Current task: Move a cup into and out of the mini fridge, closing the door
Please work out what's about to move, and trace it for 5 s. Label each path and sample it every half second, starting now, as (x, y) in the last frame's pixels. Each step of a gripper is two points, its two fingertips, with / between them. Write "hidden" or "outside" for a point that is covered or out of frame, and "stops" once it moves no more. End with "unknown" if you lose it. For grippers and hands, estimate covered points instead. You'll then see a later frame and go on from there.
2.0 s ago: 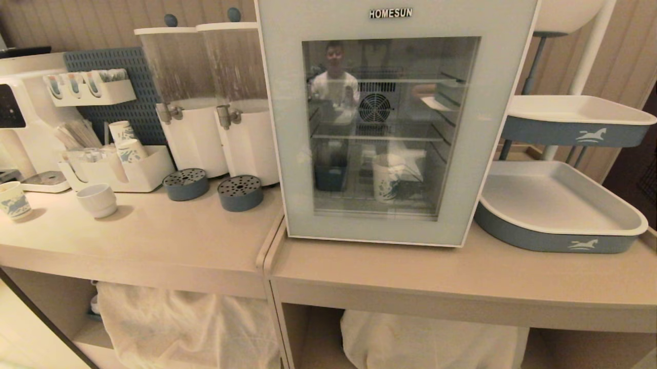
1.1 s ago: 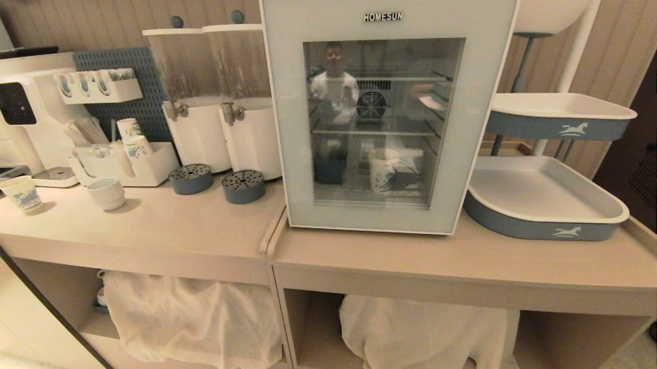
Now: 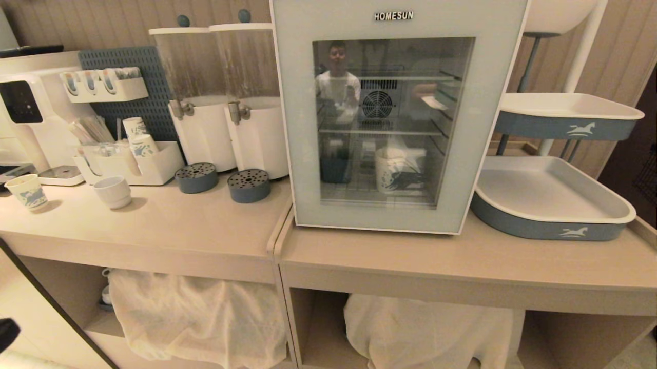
robot's left gripper: (22, 306)/(23, 307) (94, 202)/(96, 202) (155, 177)/(156, 178) (227, 156)/(232, 166) (262, 147)/(261, 166) (275, 155)/(275, 179) (282, 155)/(283, 182) (293, 150)/(296, 180) (269, 146)/(273, 179) (284, 143)/(289, 175) (286, 150)/(291, 182)

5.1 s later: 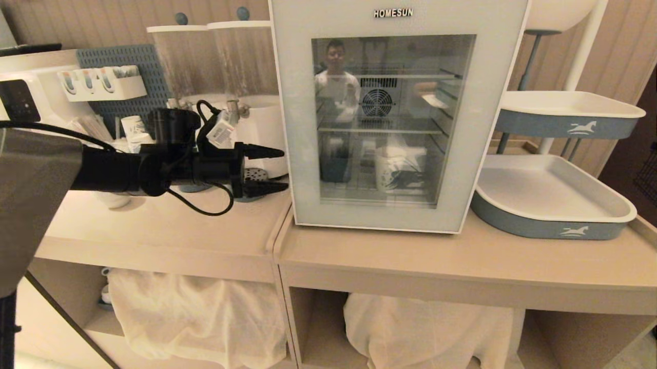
mini fridge glass door: (389, 113) (389, 113) (389, 113) (390, 114) (390, 115) (405, 125) (422, 136) (439, 146) stops
robot's left gripper: (281, 150)/(286, 182) (275, 144)/(282, 175) (286, 144)/(294, 175) (291, 152)/(296, 180) (296, 154)/(292, 181) (313, 170)/(302, 204) (340, 206)/(318, 280) (402, 277)/outside outside (403, 345)/outside (315, 221)/(300, 329)

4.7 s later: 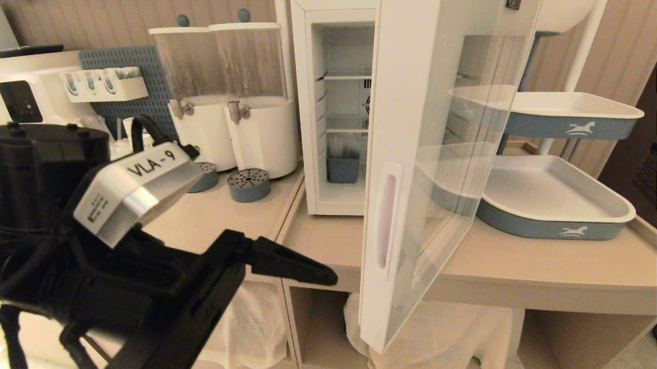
mini fridge glass door: (440, 148) (440, 147) (439, 147) (423, 137) (418, 134) (423, 137) (471, 163) (568, 159) (571, 144) (572, 138) (572, 135)
robot's left gripper: (335, 270)/outside (329, 207)/(325, 287) (357, 186)/(371, 232) (325, 192)/(324, 230) (327, 185)/(320, 228) (353, 181)/(350, 221) (434, 224)/(461, 303) (383, 198)/(414, 271) (165, 164)/(70, 230) outside outside

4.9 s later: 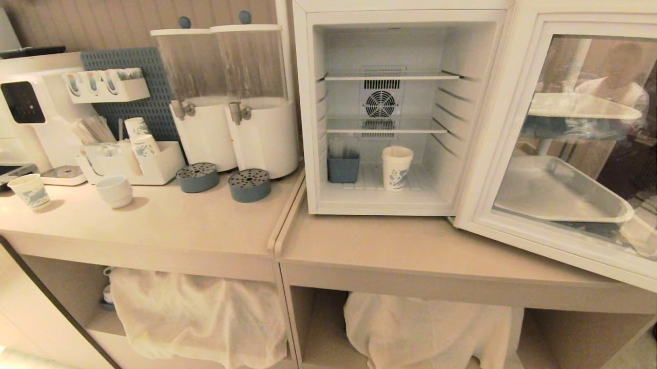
mini fridge glass door: (572, 135) (572, 135) (572, 136) (572, 137) (572, 137) (572, 137) (572, 137) (573, 139) (597, 167) (622, 197) (630, 216)
white paper cup with blue print: (396, 168) (396, 168) (396, 168) (396, 168) (396, 168) (396, 168) (396, 168) (399, 169) (436, 176) (475, 185) (495, 189)

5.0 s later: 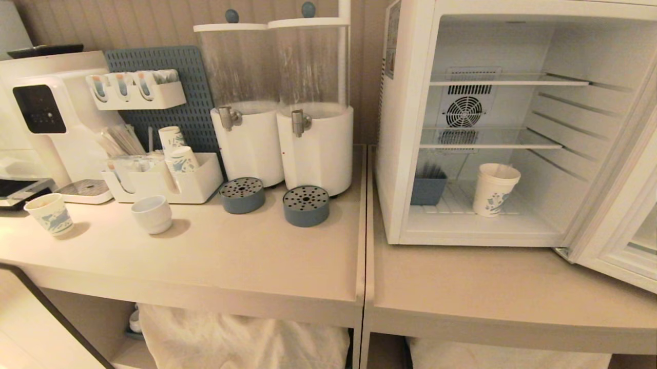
robot's right gripper: outside outside outside outside outside (585, 190)/(587, 190) (504, 205)/(535, 203) (475, 215)/(517, 211) (468, 211)/(512, 208) (465, 208)/(511, 205) (475, 205)/(504, 204)

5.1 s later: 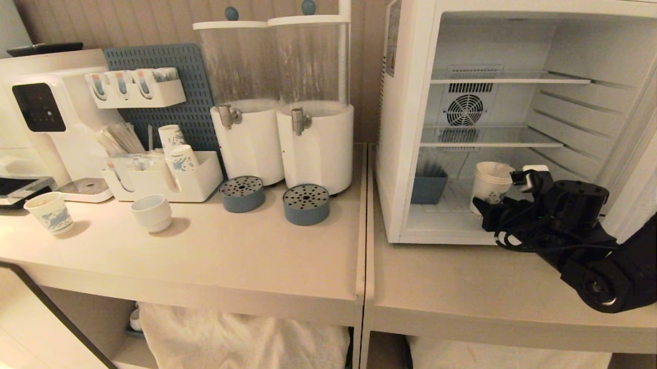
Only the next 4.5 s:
mini fridge glass door: (630, 216) (630, 216) (630, 216) (630, 216) (630, 216) (630, 216) (630, 216) (630, 216) (631, 216) (641, 235)
white paper cup with blue print: (492, 188) (505, 187) (574, 192) (642, 215) hidden hidden hidden hidden hidden hidden
robot's right gripper: (478, 206)/(502, 204) (487, 209)/(510, 207) (544, 202)/(572, 199) outside outside outside outside outside outside outside

